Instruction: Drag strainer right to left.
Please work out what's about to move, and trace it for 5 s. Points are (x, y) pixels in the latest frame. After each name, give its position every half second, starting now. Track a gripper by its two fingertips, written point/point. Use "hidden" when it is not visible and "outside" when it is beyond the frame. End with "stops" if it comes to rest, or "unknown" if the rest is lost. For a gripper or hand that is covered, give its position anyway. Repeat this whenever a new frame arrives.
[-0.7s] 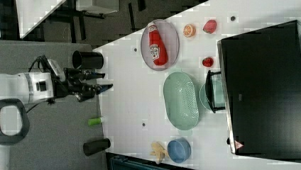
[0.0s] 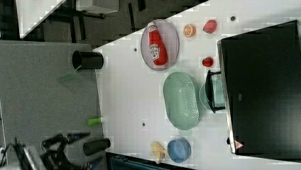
green oval strainer: (181, 101) (181, 101) (181, 101) (180, 101) (176, 101) (172, 101) (161, 102) (151, 104) (142, 105) (135, 103) (128, 102)
black robot gripper: (90, 134)/(103, 158) (134, 114)/(142, 136) (174, 95)/(179, 114) (175, 87)/(179, 106) (173, 90)/(176, 108) (170, 92)/(172, 109) (159, 93)/(161, 110) (149, 94)/(150, 110) (140, 95)/(141, 111) (134, 94)/(135, 110) (128, 93)/(130, 109)

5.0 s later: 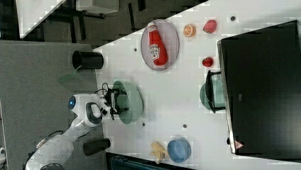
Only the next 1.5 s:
black robot gripper: (127, 93)/(129, 109) (122, 91)/(125, 107) (117, 90)/(121, 105) (112, 88)/(118, 103)

